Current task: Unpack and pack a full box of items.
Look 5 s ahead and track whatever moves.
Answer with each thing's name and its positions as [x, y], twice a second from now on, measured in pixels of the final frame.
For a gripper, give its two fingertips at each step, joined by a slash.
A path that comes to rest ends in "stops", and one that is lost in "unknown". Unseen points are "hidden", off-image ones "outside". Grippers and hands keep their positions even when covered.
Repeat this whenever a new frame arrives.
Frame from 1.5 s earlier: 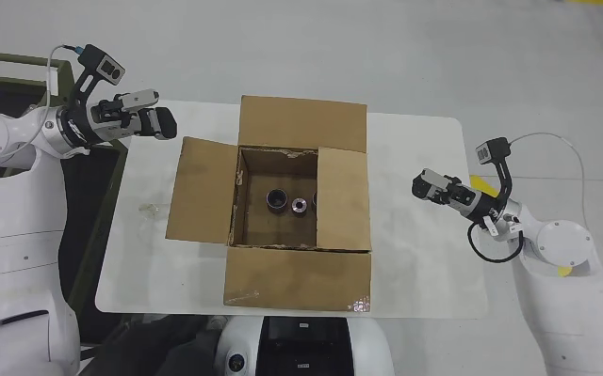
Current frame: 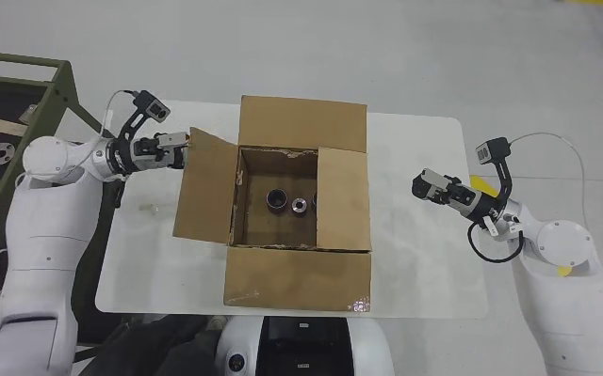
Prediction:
robot's left gripper: [210, 158]/[184, 137] [236, 164]/[212, 141] [260, 177]/[254, 163] [270, 181]/[273, 170] [268, 173]/[268, 163] [230, 146]/[209, 129] [190, 126]/[159, 105] [183, 123]/[155, 102] stops
robot's right gripper: [424, 173]/[414, 180] [424, 173]/[414, 180] [424, 173]/[414, 180] [424, 173]/[414, 180] [424, 173]/[414, 180] [424, 173]/[414, 180] [424, 173]/[414, 180] [424, 173]/[414, 180] [424, 172]/[413, 181] [405, 207]/[402, 217] [383, 240]/[385, 251]

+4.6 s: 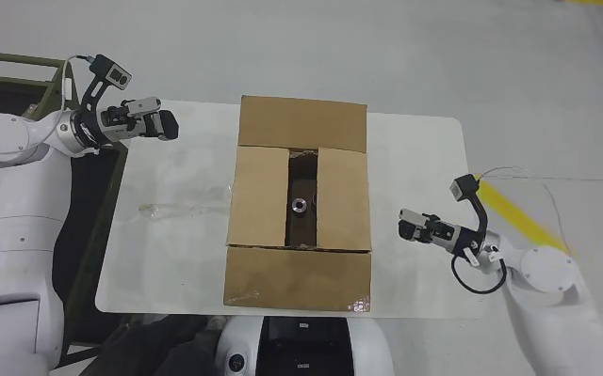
brown cardboard box: [298, 201] [298, 201] [298, 201] [298, 199] [300, 186] stops
robot's left gripper: [183, 123]/[155, 102] [183, 123]/[155, 102] [183, 123]/[155, 102] [183, 123]/[155, 102] [183, 123]/[155, 102] [183, 123]/[155, 102] [183, 123]/[155, 102] [183, 123]/[155, 102] [205, 121]/[193, 99] [221, 117]/[221, 94] [239, 117]/[246, 91]
robot's right gripper: [402, 212]/[400, 223] [379, 246]/[382, 255] [364, 266]/[364, 274] [367, 273]/[360, 279] [375, 265]/[359, 271] [382, 235]/[359, 248] [376, 213]/[356, 231] stops

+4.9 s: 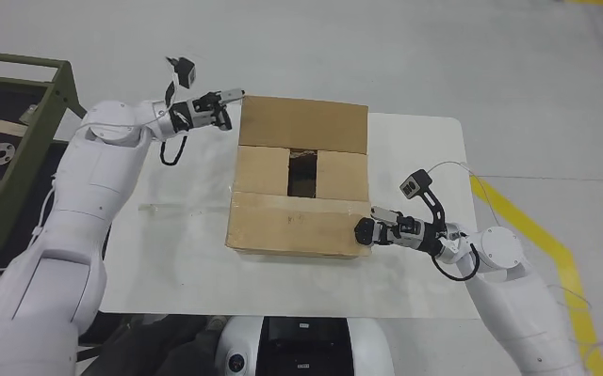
brown cardboard box: [300, 184] [300, 184] [300, 189] [300, 195] [300, 199] stops
robot's left gripper: [235, 117]/[242, 91] [249, 112]/[253, 83] [250, 112]/[239, 80] [249, 117]/[228, 84] [247, 137]/[227, 110] [243, 155]/[229, 132] [238, 157]/[224, 135] [230, 152]/[211, 127] [179, 128]/[137, 98] stops
robot's right gripper: [374, 210]/[355, 229] [374, 210]/[355, 229] [374, 210]/[355, 229] [374, 210]/[355, 229] [374, 210]/[355, 229] [373, 209]/[355, 229] [381, 187]/[357, 209] [379, 162]/[361, 193] [375, 160]/[364, 192] [373, 168]/[366, 199] [369, 171]/[364, 201]

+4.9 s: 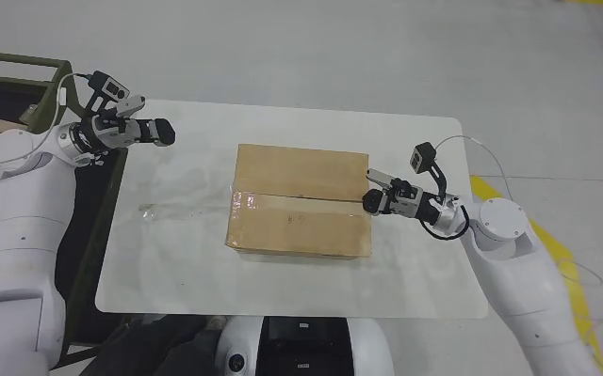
clear packing tape strip: [185, 209] [185, 209] [185, 209] [185, 209] [185, 209] [185, 209] [185, 209] [185, 209] [195, 196] [208, 179] [219, 176]
robot's left gripper: [178, 129]/[138, 98] [182, 125]/[145, 94] [187, 134]/[155, 110] [194, 161]/[173, 144] [194, 161]/[173, 144] [178, 161]/[144, 144] [202, 208]/[177, 192] [220, 198]/[198, 178] [218, 181]/[185, 165] [221, 170]/[184, 156] [228, 170]/[189, 163]

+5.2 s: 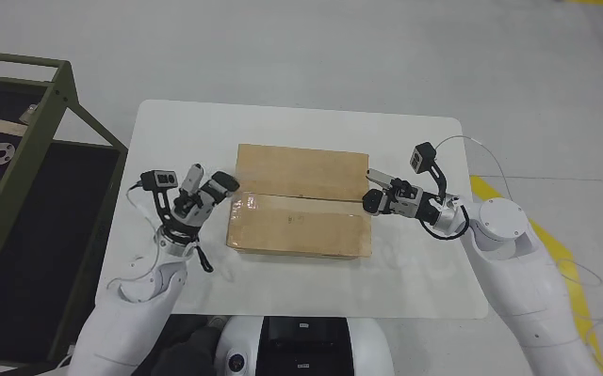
robot's left gripper: [234, 172]/[196, 168] [257, 183]/[244, 179] [261, 180]/[252, 182] [203, 163]/[175, 159] [218, 173]/[190, 168] [238, 179]/[222, 172] [249, 190]/[240, 186] [246, 184]/[233, 182] [183, 161]/[152, 153] [133, 141]/[96, 124] [115, 135]/[72, 112]

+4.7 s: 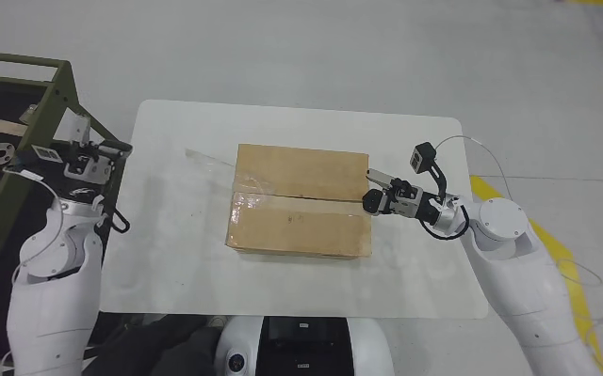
clear packing tape strip: [229, 170] [229, 170] [229, 170] [229, 170] [229, 170] [229, 170] [229, 170] [229, 170] [229, 170] [231, 172] [244, 179]
robot's right gripper: [369, 171]/[364, 201] [369, 171]/[364, 201] [360, 166]/[360, 196] [322, 162]/[328, 192] [305, 156]/[314, 187] [304, 158]/[312, 187] [231, 175]/[257, 196] [195, 170]/[235, 189] [188, 169]/[230, 193] [195, 168]/[237, 193] [220, 169]/[259, 195]

